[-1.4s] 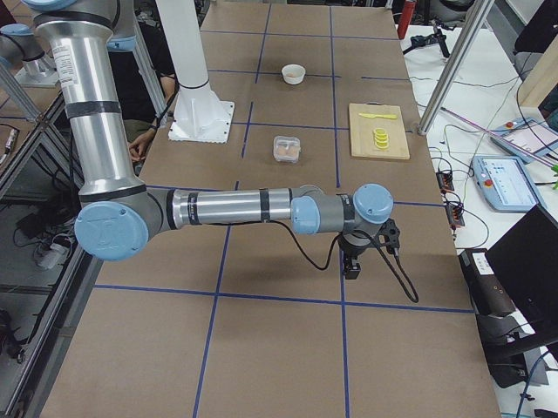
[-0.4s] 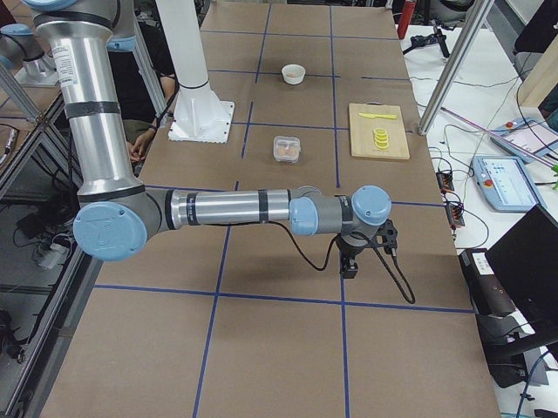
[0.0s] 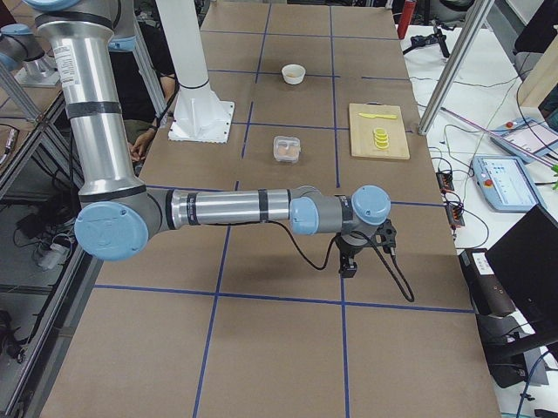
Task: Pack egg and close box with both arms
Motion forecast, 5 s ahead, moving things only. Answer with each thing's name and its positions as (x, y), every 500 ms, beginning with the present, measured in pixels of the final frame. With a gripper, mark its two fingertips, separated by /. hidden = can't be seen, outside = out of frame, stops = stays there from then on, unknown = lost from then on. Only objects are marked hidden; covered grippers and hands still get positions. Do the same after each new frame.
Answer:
robot's left gripper: outside (316, 26)/(309, 30) (304, 50)/(297, 51) (300, 62)/(293, 65) (295, 68)/(290, 72) (296, 69)/(291, 73) (297, 70)/(292, 74) (295, 71)/(290, 76) (294, 72)/(290, 77) stops
robot's right gripper: (338, 243)/(342, 272) (335, 239)/(339, 267) (333, 236)/(338, 264) (330, 237)/(336, 264) stops

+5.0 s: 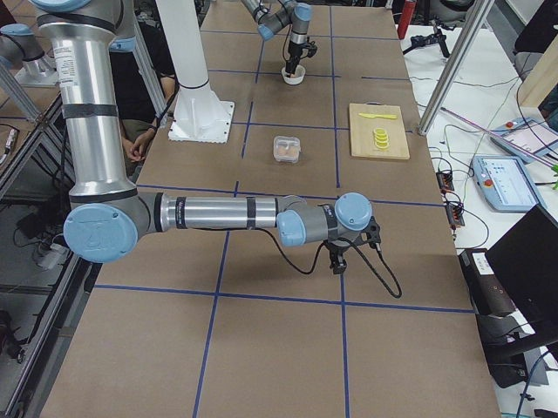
brown egg: (291, 76) (291, 76) (291, 76) (292, 75) (296, 73) (296, 82) (289, 110) (287, 128) (289, 134) (291, 141) (292, 145)
robot's left gripper: (292, 74)/(287, 79) (292, 75)/(288, 80) (291, 76)/(288, 79) (292, 75)/(288, 79) (297, 69)/(294, 73) (303, 78)/(301, 83) (292, 112)/(293, 116) (289, 131)/(292, 134) (289, 137)/(292, 140) stops

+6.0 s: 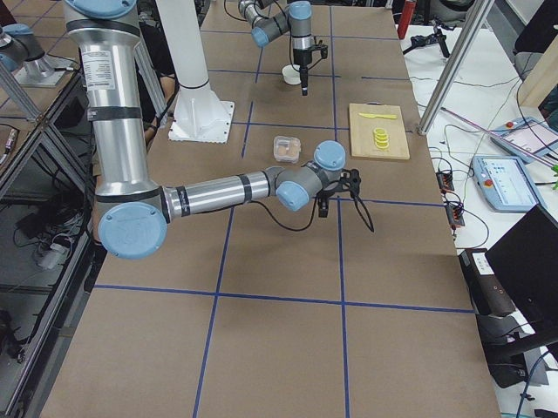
robot's left gripper: (304, 91)/(304, 97) (322, 68)/(320, 75) (331, 53)/(328, 60) (329, 35)/(325, 42) (329, 14)/(323, 20) outside outside outside outside outside outside
robot's right gripper: (321, 191)/(321, 214) (298, 143)/(295, 162) (299, 109)/(294, 126) (306, 119)/(301, 138) (323, 157)/(322, 180) (337, 211)/(341, 238) (333, 229)/(339, 258) (330, 234)/(335, 263) (325, 234)/(330, 262) (323, 239)/(328, 267) (320, 242)/(325, 271)

